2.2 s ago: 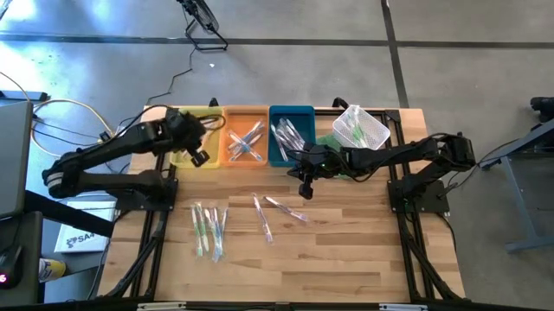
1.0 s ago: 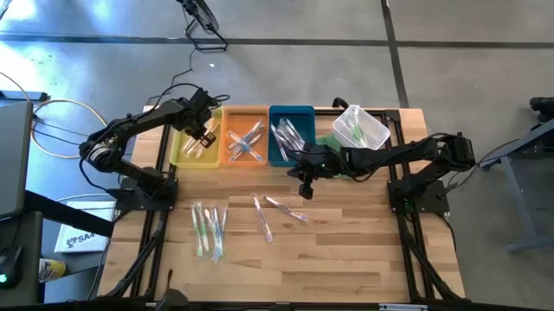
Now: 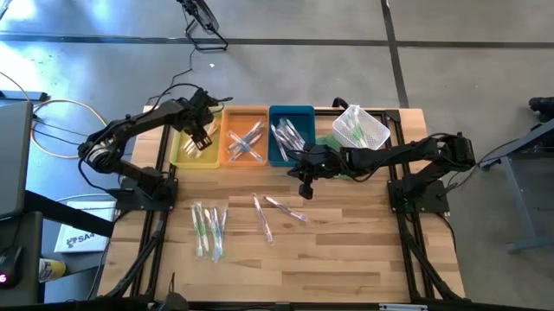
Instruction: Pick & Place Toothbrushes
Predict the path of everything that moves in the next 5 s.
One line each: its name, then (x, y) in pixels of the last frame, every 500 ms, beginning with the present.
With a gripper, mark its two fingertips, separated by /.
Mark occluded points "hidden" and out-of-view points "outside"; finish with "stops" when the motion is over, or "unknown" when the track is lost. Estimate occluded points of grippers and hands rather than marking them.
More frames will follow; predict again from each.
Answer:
robot's left gripper: (197, 129)/(200, 135) (208, 142)/(209, 150) (227, 168)/(225, 177) (212, 192)/(213, 201) (204, 212)/(207, 220) (209, 218)/(213, 225) (205, 224)/(208, 231) (185, 225)/(190, 232) (189, 232)/(194, 239) (192, 234)/(197, 240) (194, 232)/(199, 238)
robot's right gripper: (288, 173)/(288, 173) (288, 173)/(288, 173) (288, 173)/(288, 173) (288, 173)/(288, 173) (288, 173)/(288, 173) (288, 173)/(288, 173) (288, 173)/(288, 173) (289, 175)/(289, 175) (287, 177)/(287, 177) (285, 185)/(285, 184) (285, 184)/(285, 184)

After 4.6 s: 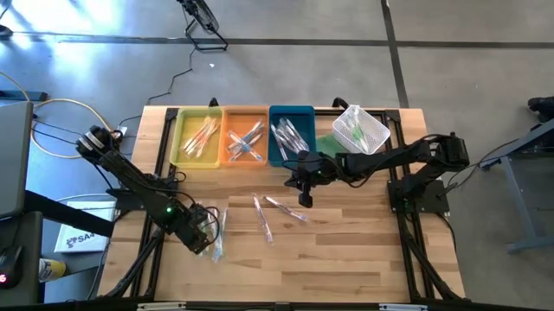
wrapped green toothbrush: (197, 231) (197, 231) (197, 231) (197, 231) hidden (198, 238) (200, 233) (208, 218) (217, 201) (230, 183) (240, 176)
wrapped green toothbrush: (203, 227) (203, 227) (203, 227) (204, 227) (206, 229) (212, 234) (216, 239) stops
wrapped pale green toothbrush: (214, 232) (214, 232) (214, 232) (214, 232) (215, 232) (222, 231) (226, 231) stops
wrapped blue toothbrush: (217, 232) (217, 232) (217, 232) (217, 232) (217, 232) (224, 232) (230, 232) stops
robot's left gripper: (192, 233)/(197, 240) (195, 231)/(200, 237) (188, 235)/(197, 243) (192, 233)/(201, 240) (196, 235)/(203, 241) (197, 239)/(199, 242) (201, 240)/(201, 240) (212, 221)/(212, 221) (222, 200)/(222, 200) (246, 180)/(246, 180) (249, 176)/(249, 176)
robot's right gripper: (285, 184)/(285, 184) (285, 184)/(285, 184) (286, 185)/(286, 185) (286, 185)/(286, 185) (286, 185)/(286, 185) (286, 185)/(286, 185) (286, 182)/(286, 182) (286, 182)/(286, 182) (277, 180)/(277, 180) (271, 186)/(271, 186) (269, 183)/(269, 172)

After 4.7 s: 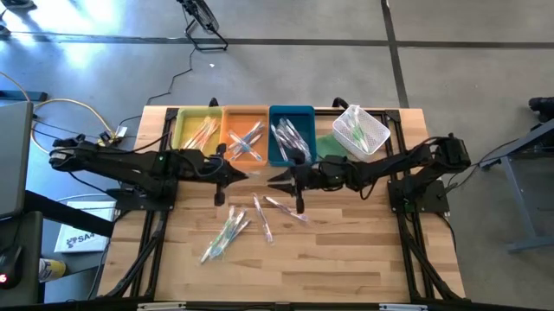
wrapped green toothbrush: (235, 176) (242, 176) (249, 176) (257, 176) (261, 176) (261, 176) (262, 176) (294, 158) (325, 138) (347, 125) (351, 128)
robot's left gripper: (249, 176)/(249, 176) (252, 176)/(252, 176) (264, 177)/(264, 177) (271, 178)/(271, 178) (271, 178)/(271, 178) (271, 174)/(270, 180) (271, 173)/(270, 182) (256, 169)/(256, 178) (235, 169)/(235, 178) (231, 174)/(231, 183) (231, 174)/(231, 183)
robot's right gripper: (269, 185)/(269, 182) (269, 182)/(269, 170) (269, 182)/(269, 171) (269, 181)/(269, 172) (269, 178)/(269, 176) (269, 178)/(269, 177) (269, 175)/(269, 174) (278, 162)/(279, 161) (315, 131)/(316, 130) (345, 111)/(346, 110) (354, 116)/(355, 116)

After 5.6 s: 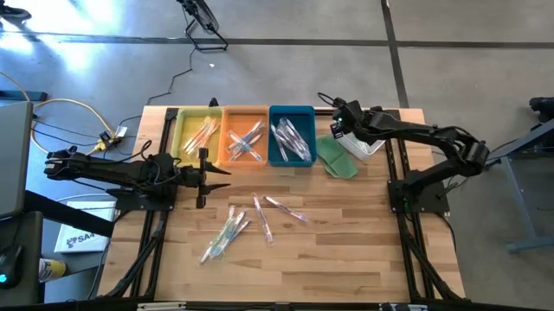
robot's right gripper: (348, 120)/(357, 117) (321, 126)/(326, 123) (299, 156)/(300, 152) (290, 174)/(290, 172) (283, 183)/(283, 182) (285, 200)/(285, 199) (286, 214)/(287, 204) (284, 212)/(286, 202) (288, 212)/(290, 203) (289, 208)/(289, 205) (289, 208)/(289, 208)

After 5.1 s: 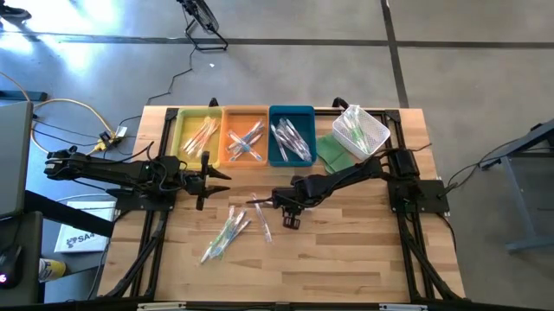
wrapped purple toothbrush: (287, 208) (285, 201) (284, 168) (283, 154) (282, 140) (283, 135) (284, 138) stops
robot's right gripper: (289, 209)/(289, 208) (286, 204)/(286, 203) (285, 169)/(286, 169) (278, 139)/(278, 139) (278, 134)/(278, 134) (282, 135)/(283, 134) (288, 136)/(290, 135) (284, 133)/(290, 131) (267, 145)/(269, 143) (261, 181)/(261, 181) (271, 189)/(271, 189)

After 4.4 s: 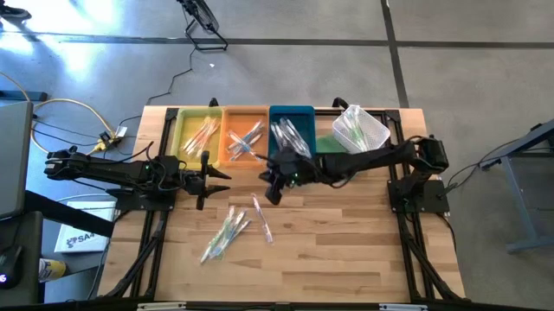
robot's left gripper: (232, 179)/(230, 187) (232, 179)/(230, 187) (231, 179)/(230, 188) (232, 178)/(231, 187) (242, 183)/(241, 192) (259, 198)/(254, 205) (263, 203)/(257, 209) (268, 198)/(263, 203) (266, 195)/(260, 200) (266, 195)/(260, 200) (262, 196)/(255, 201)
robot's right gripper: (261, 175)/(261, 174) (269, 189)/(269, 189) (272, 188)/(272, 188) (291, 185)/(291, 185) (311, 182)/(311, 182) (320, 190)/(320, 189) (329, 190)/(329, 190) stops

